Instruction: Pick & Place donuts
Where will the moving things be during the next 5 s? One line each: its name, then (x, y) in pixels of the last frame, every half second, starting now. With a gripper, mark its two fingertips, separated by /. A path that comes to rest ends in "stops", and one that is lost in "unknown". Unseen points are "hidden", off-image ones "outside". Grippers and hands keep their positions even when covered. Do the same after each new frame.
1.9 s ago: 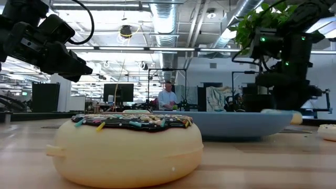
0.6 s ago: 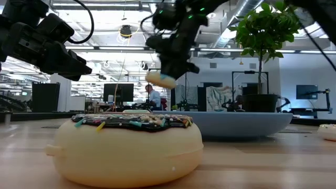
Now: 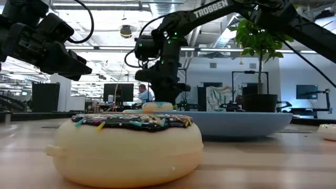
blue-iced donut: (158, 108) (148, 107) (147, 107) stops
robot's left gripper: (92, 70)/(92, 70) (92, 70)/(92, 70) (92, 70)/(92, 70) (91, 70)/(91, 70) (91, 70)/(91, 70) (90, 73)/(90, 73) (87, 73)/(87, 73) stops
robot's right gripper: (161, 111)/(165, 111) (149, 107)/(153, 108) (148, 107)/(153, 108) (150, 107)/(157, 108) (148, 107)/(159, 108) (156, 91)/(166, 92) (184, 77)/(190, 78) (200, 98)/(208, 100) (197, 114)/(209, 114) (197, 122)/(209, 121) (199, 121)/(208, 121)

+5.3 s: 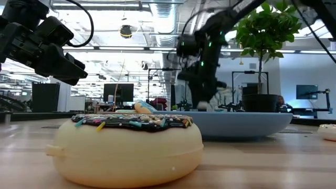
small white donut: (201, 106) (214, 81) (224, 103) (226, 113) hidden hidden hidden hidden hidden hidden hidden
robot's left gripper: (87, 74)/(87, 74) (87, 73)/(87, 73) (88, 73)/(88, 73) (87, 74)/(87, 74) (87, 75)/(87, 75) (87, 74)/(87, 74) (94, 75)/(88, 69) (98, 56)/(93, 48) (54, 62)/(46, 53) outside outside
robot's right gripper: (194, 107)/(201, 107) (207, 83)/(213, 86) (218, 102)/(224, 106) (217, 123)/(224, 125) (213, 105)/(223, 112) (218, 71)/(225, 78) (266, 88)/(266, 89) (260, 88)/(260, 88) (274, 91)/(273, 91) (274, 82)/(274, 82) (273, 82)/(273, 82)

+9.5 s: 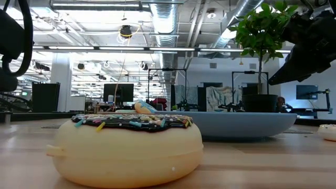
white donut with blue drizzle: hidden (5, 82) (88, 74) (119, 86) (115, 102) (114, 103) (113, 106) stops
robot's left gripper: outside outside (104, 75)/(102, 73) (118, 90)/(120, 90) (115, 103)/(117, 103) (116, 103)/(118, 102) (111, 102)/(113, 101) (110, 84)/(113, 81) (97, 73)/(96, 64) (82, 88)/(78, 83) (82, 89)/(77, 84)
robot's right gripper: (269, 83)/(269, 83) (269, 83)/(269, 83) (269, 83)/(269, 83) (269, 83)/(269, 83) (269, 83)/(269, 83) (269, 83)/(269, 83) (269, 83)/(269, 83) (269, 83)/(269, 83) (260, 70)/(260, 70) (224, 57)/(225, 59) (197, 88)/(209, 89)

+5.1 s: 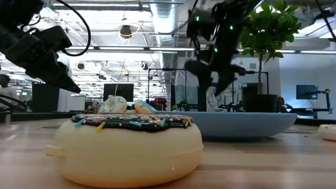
small white donut: hidden hidden hidden hidden hidden hidden hidden hidden (213, 89) (234, 92) (249, 115)
robot's right gripper: (202, 96)/(216, 96) (211, 116)/(227, 113) (207, 120)/(223, 119) (207, 119)/(223, 118) (208, 114)/(223, 113) (210, 119)/(226, 117) (213, 120)/(224, 119) (215, 120)/(223, 119) (211, 94)/(219, 95) (244, 87)/(253, 92) (243, 113)/(252, 114)

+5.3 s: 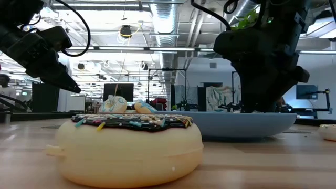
robot's left gripper: (81, 91)/(76, 85) (81, 91)/(76, 85) (84, 86)/(81, 78) (92, 74)/(90, 63) (117, 51)/(112, 42) (136, 54)/(128, 45) (158, 58)/(150, 39) (156, 89)/(149, 81) (150, 121)/(142, 123) (154, 137)/(147, 141) (166, 112)/(162, 110)
robot's right gripper: (247, 114)/(256, 116) (243, 111)/(259, 114) (238, 79)/(247, 84) (230, 79)/(236, 80) (269, 89)/(269, 90) (273, 101)/(274, 102) (279, 113)/(279, 114) (277, 114)/(277, 114) (279, 113)/(279, 113) stops

